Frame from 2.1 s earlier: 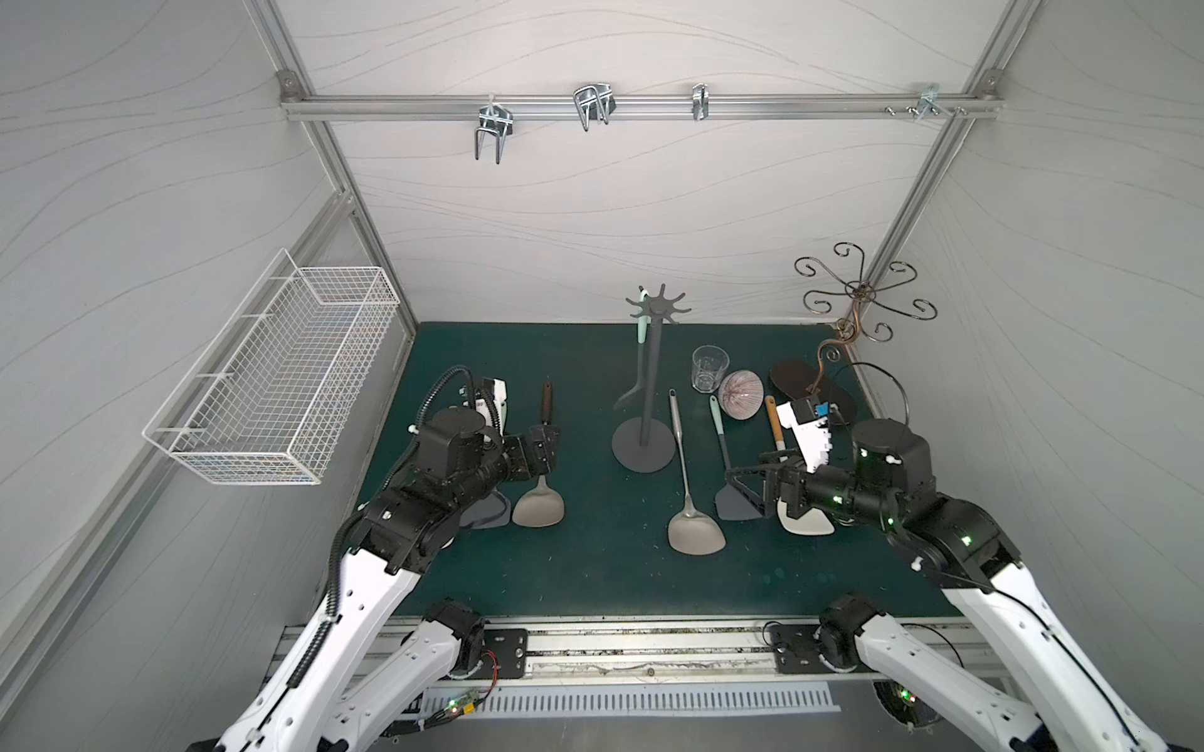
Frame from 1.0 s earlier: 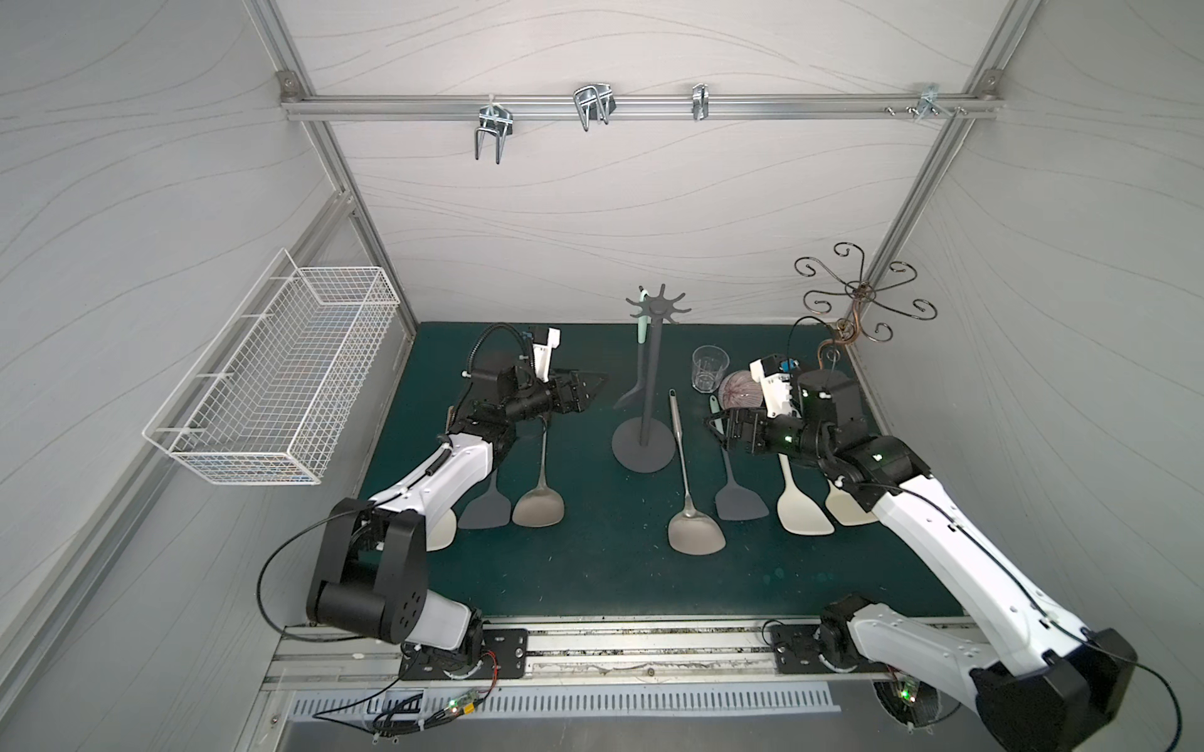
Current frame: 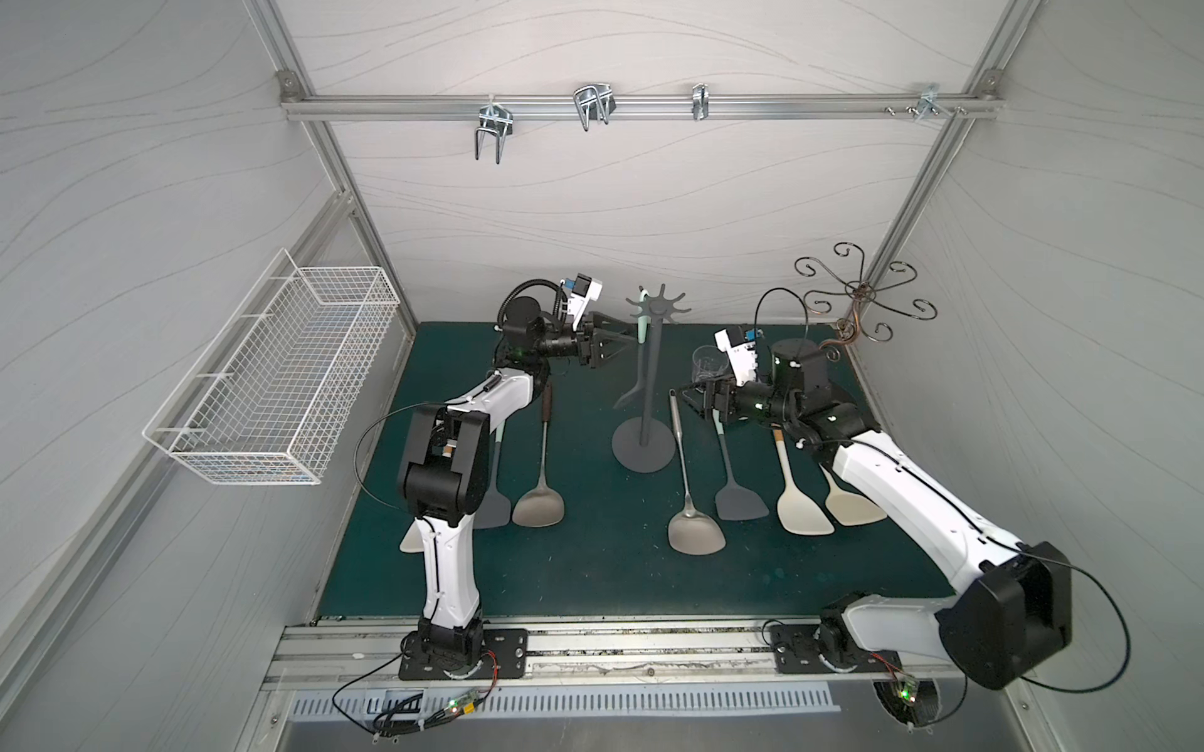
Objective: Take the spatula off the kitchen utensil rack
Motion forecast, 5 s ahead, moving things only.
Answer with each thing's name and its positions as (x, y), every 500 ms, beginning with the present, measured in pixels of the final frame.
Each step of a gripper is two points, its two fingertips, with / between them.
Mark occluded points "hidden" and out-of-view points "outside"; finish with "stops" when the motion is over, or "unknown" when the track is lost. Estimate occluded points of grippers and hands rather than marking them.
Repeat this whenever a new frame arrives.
grey spatula with mint handle: (636, 355) (635, 359) (633, 363) (632, 367) (630, 368) (628, 373) (626, 378) (623, 375) (618, 368) (598, 380) (575, 396)
left gripper: (634, 342)/(632, 325) (636, 346)/(633, 332) (638, 350)/(635, 338) (640, 353)/(636, 344) (638, 353)/(636, 348) (636, 357)/(634, 351) (634, 361)/(632, 353) (632, 358)/(630, 352) (628, 353)/(626, 346) (605, 365)/(603, 357) (578, 381)/(575, 372)
right gripper: (675, 397)/(689, 384) (673, 397)/(686, 384) (670, 397)/(684, 385) (668, 397)/(681, 385) (668, 397)/(681, 385) (668, 399)/(680, 387) (668, 400)/(679, 389) (668, 404)/(679, 391) (671, 409)/(681, 394) (676, 420)/(685, 405) (681, 432)/(691, 417)

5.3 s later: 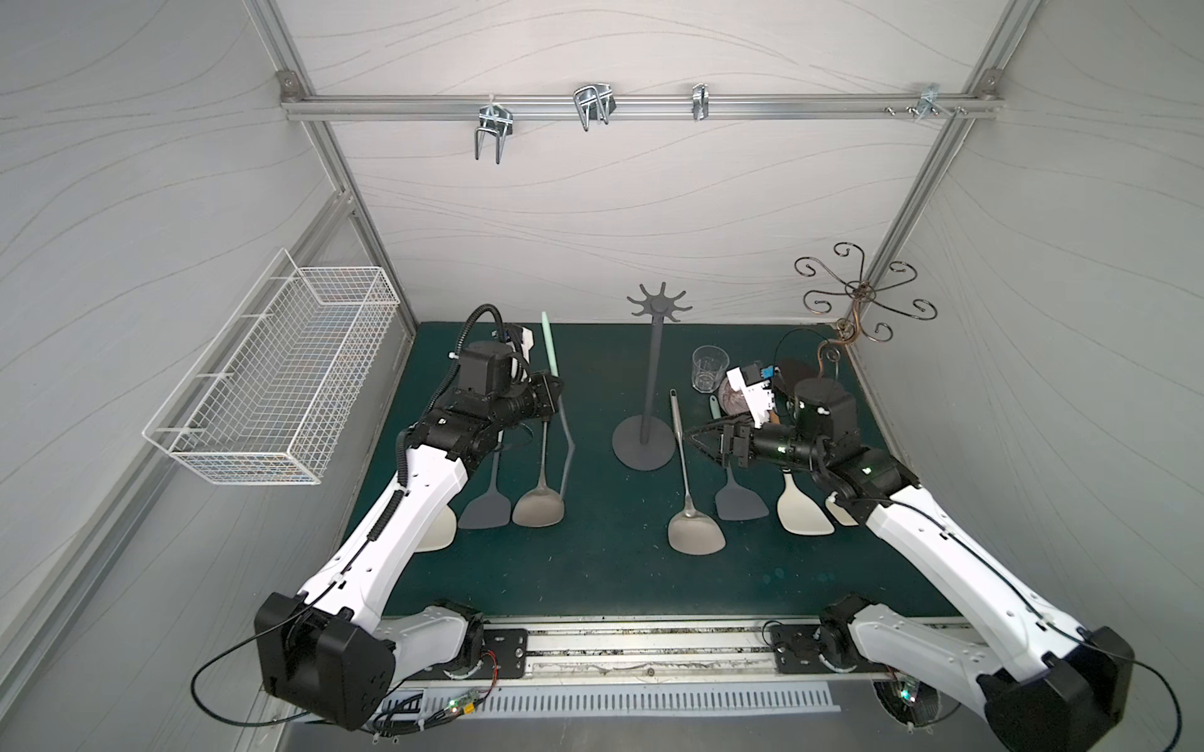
grey spatula with mint handle: (561, 406) (573, 432) (585, 458) stops
left gripper: (563, 391)/(559, 382) (578, 411)/(572, 404) (593, 431)/(585, 427) stops

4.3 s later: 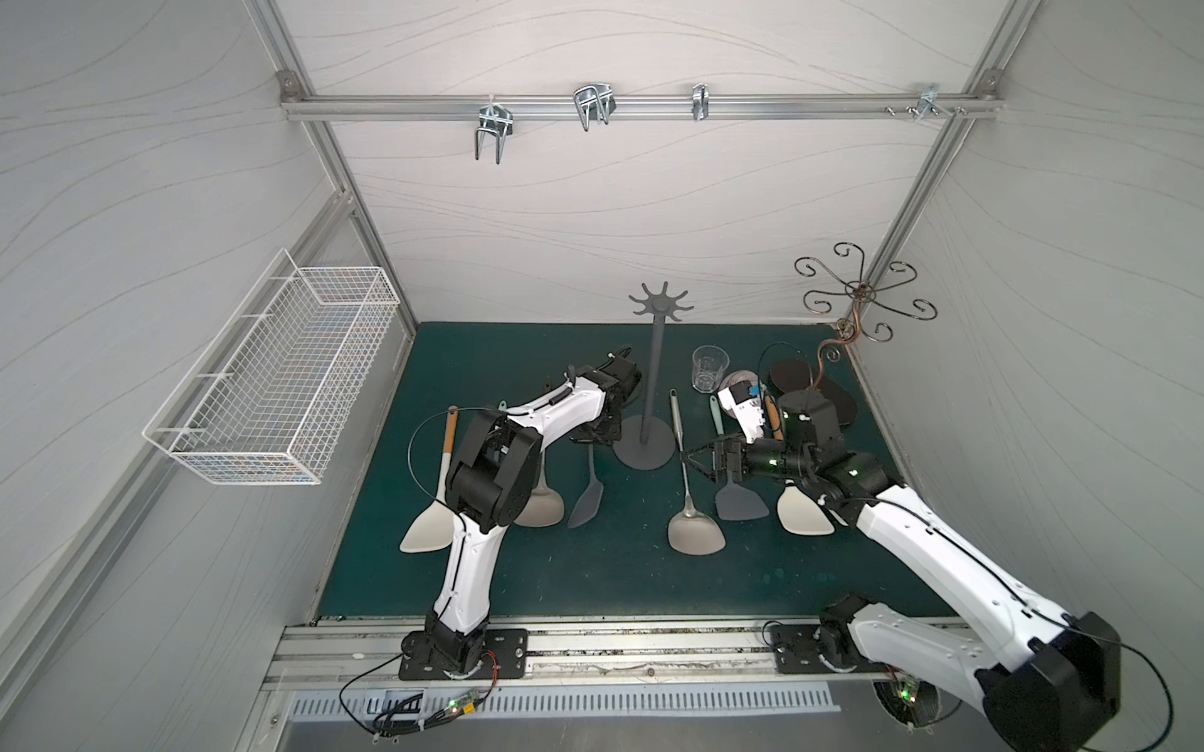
left gripper: (595, 440)/(585, 436) (595, 439)/(585, 435) (595, 438)/(585, 435) (598, 436)/(584, 433) (604, 433)/(583, 432) (604, 431)/(576, 431) (575, 437)/(547, 437) (549, 456)/(532, 445) (540, 460)/(536, 434) (527, 457)/(525, 433) (513, 464)/(512, 442)
right gripper: (683, 459)/(692, 446) (682, 460)/(691, 446) (681, 460)/(691, 446) (682, 462)/(691, 446) (685, 463)/(693, 448) (689, 466)/(696, 451) (711, 475)/(713, 458) (746, 484)/(760, 457) (771, 473)/(789, 440) (780, 454)/(775, 430) (788, 462)/(784, 439)

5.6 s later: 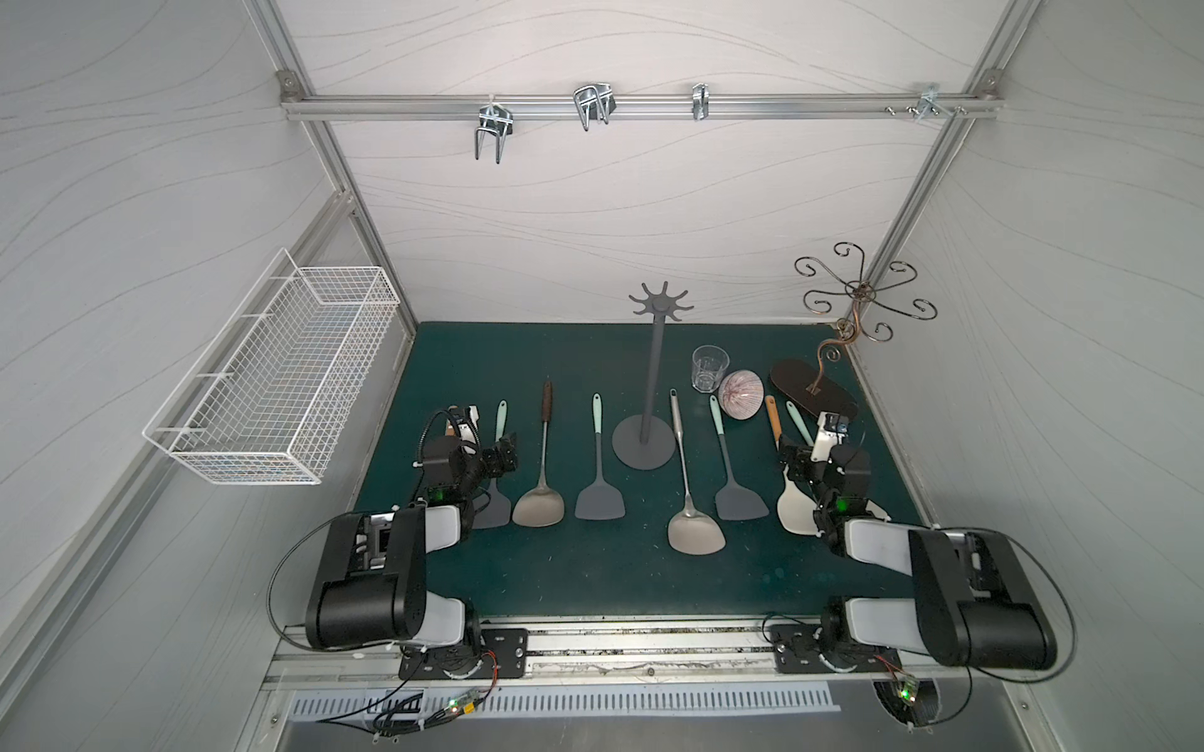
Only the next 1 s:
right gripper: (785, 468)/(781, 447) (760, 459)/(760, 438) (756, 446)/(756, 425)

